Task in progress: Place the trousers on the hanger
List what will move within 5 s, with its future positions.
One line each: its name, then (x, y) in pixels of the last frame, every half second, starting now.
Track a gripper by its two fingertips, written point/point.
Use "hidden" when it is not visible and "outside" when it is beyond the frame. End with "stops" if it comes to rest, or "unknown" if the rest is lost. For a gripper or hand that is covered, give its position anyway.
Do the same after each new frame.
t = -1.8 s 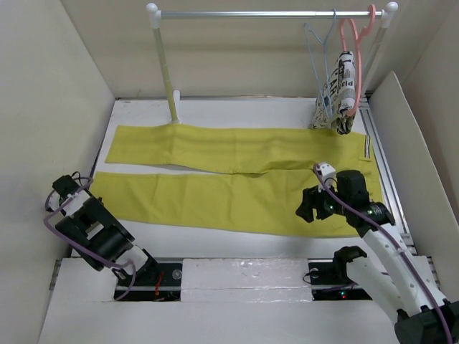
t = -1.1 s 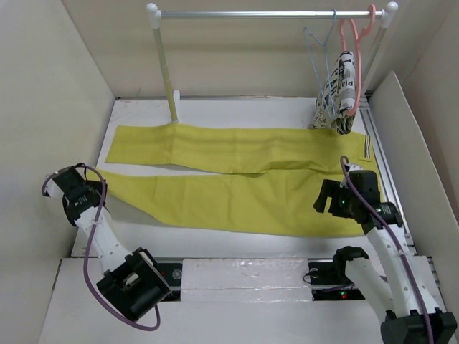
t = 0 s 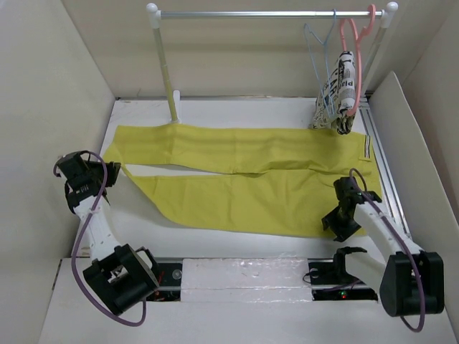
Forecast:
yellow trousers: (254, 178) (254, 178) (255, 178) (255, 177) (255, 177) (256, 176) (257, 176) (257, 176) (257, 172) (257, 167) (257, 162)
robot's left gripper: (118, 165)/(118, 163) (117, 166)/(117, 164) (116, 168)/(116, 166) (112, 166)/(112, 165) (112, 165)/(113, 164) (113, 167)/(113, 165) (112, 167)/(113, 165) (113, 167)/(113, 165) (111, 168)/(111, 167) (105, 154)/(105, 153) (102, 157)/(103, 156)
robot's right gripper: (327, 230)/(336, 239) (330, 230)/(330, 230) (360, 213)/(360, 213) (376, 221)/(389, 232) (371, 228)/(379, 238) (374, 225)/(374, 225) (383, 211)/(388, 219) (375, 218)/(379, 227) (379, 220)/(379, 220) (400, 193)/(400, 193) (388, 159)/(388, 159)

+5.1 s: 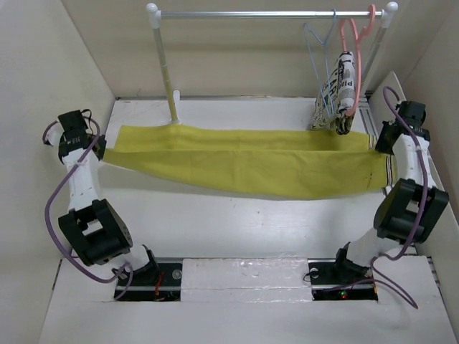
yellow trousers: (257, 160) (258, 155) (258, 152) (258, 153) (258, 153) (258, 153) (258, 153) (257, 158) (256, 172) (255, 188) (255, 189)
robot's left gripper: (102, 149)/(102, 147) (113, 131)/(114, 129) (123, 127)/(129, 118) (113, 162)/(119, 149) (124, 165)/(129, 153) (126, 158)/(127, 155) (126, 156)/(126, 155) (119, 161)/(119, 160) (108, 172)/(109, 170) (100, 184)/(106, 174) (142, 155)/(148, 148)
robot's right gripper: (384, 151)/(384, 151) (375, 128)/(375, 128) (360, 123)/(379, 127) (357, 141)/(357, 141) (352, 157)/(370, 165) (366, 133)/(389, 141) (355, 160)/(373, 171) (364, 168)/(364, 168) (371, 189)/(371, 189) (368, 187)/(385, 198) (348, 166)/(348, 166)

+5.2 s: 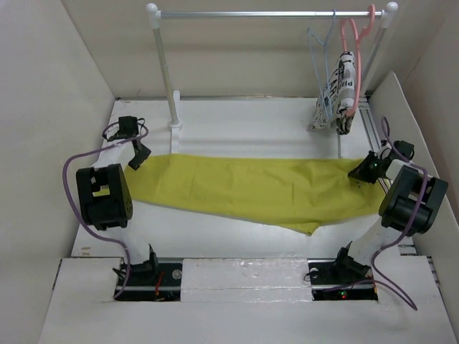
yellow trousers: (255, 189) (255, 188) (255, 187) (255, 187) (260, 187) (262, 188) (261, 190) (294, 174) (277, 169) (242, 182) (223, 195)
robot's left gripper: (139, 165)/(144, 159) (129, 169)/(134, 163) (233, 165)/(234, 164) (228, 171)/(229, 171) (223, 174)/(224, 174) (234, 190)/(236, 190) (244, 198)/(246, 198) (289, 205)/(290, 205) (249, 166)/(250, 165) (172, 143)/(174, 142) (126, 108)/(128, 106)
robot's right gripper: (351, 174)/(351, 174) (360, 159)/(369, 165) (378, 191)/(393, 207) (376, 191)/(388, 208) (388, 194)/(388, 194) (381, 164)/(382, 165) (360, 151)/(362, 151) (378, 120)/(380, 119) (336, 113)/(338, 113) (246, 116)/(247, 115) (160, 169)/(175, 154)

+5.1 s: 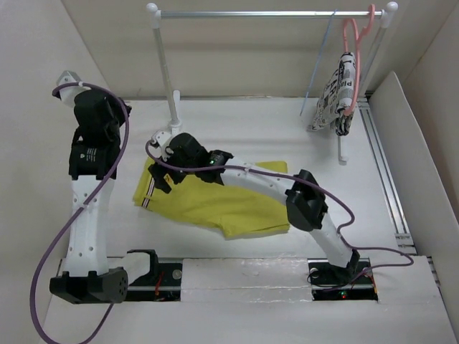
blue wire hanger: (317, 63) (322, 63) (322, 62) (322, 63) (322, 63) (323, 62) (312, 57) (315, 60) (304, 100) (297, 126) (294, 144)
robot's left gripper: (119, 102)/(121, 99) (188, 166)/(191, 164) (177, 180)/(179, 178) (173, 155)/(175, 154) (247, 160)/(249, 160) (249, 170)/(251, 170) (249, 169)/(253, 169) (268, 116)/(280, 116) (293, 102)/(305, 102) (293, 111)/(299, 111) (295, 133)/(297, 133)
robot's right gripper: (157, 182)/(171, 166) (249, 156)/(249, 155) (282, 205)/(290, 201) (278, 189)/(293, 181) (319, 99)/(319, 99) (317, 98)/(332, 92) (321, 92)/(321, 92) (336, 78)/(336, 78) (318, 128)/(318, 128) (307, 143)/(307, 143) (301, 168)/(301, 167)

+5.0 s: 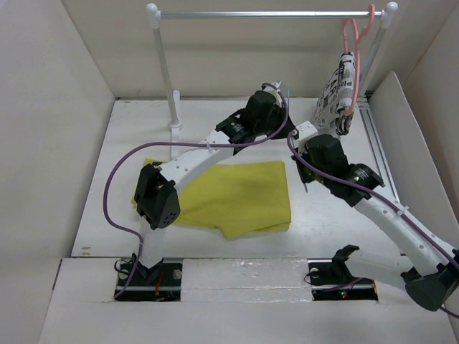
yellow trousers: (220, 196) (220, 196) (220, 196) (220, 196) (220, 196) (220, 196) (220, 196) (245, 193) (259, 194) (259, 193) (258, 181)
blue wire hanger: (295, 142) (284, 170) (280, 185) (287, 194) (287, 198) (285, 199) (285, 199) (275, 196) (259, 192) (256, 185) (263, 164)
robot's left gripper: (295, 130)/(297, 130) (290, 165)/(292, 164) (286, 177)/(288, 177) (295, 187)/(296, 186) (286, 193)/(287, 193) (286, 194)/(288, 193) (286, 194)/(288, 193) (277, 189)/(279, 189) (257, 185)/(258, 185) (259, 181)/(260, 181) (270, 149)/(272, 149)
robot's right gripper: (301, 165)/(301, 165) (303, 183)/(326, 173) (309, 178)/(309, 178) (312, 175)/(312, 175) (296, 187)/(297, 187) (282, 189)/(289, 186) (283, 191)/(283, 191) (309, 175)/(309, 175) (328, 180)/(328, 180) (314, 183)/(328, 180) (276, 177)/(287, 163)

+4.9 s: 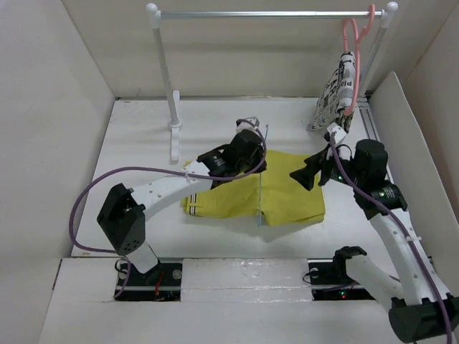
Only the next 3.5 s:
yellow trousers: (257, 188) (262, 158) (261, 156) (271, 142) (318, 110) (313, 114) (311, 110) (309, 105)
blue wire hanger: (262, 172) (270, 134) (267, 129) (275, 86) (331, 63) (330, 64) (327, 67) (324, 69)
robot's left gripper: (265, 163)/(267, 163) (276, 122)/(279, 122) (272, 120)/(276, 120) (244, 95)/(274, 95) (221, 114)/(251, 115) (224, 135)/(253, 137) (228, 138)/(257, 140) (211, 141)/(241, 140)
robot's right gripper: (290, 172)/(304, 161) (257, 164)/(268, 152) (256, 149)/(256, 149) (274, 100)/(274, 100) (322, 66)/(322, 66) (323, 73)/(323, 73) (322, 61)/(342, 64) (324, 130)/(350, 124)

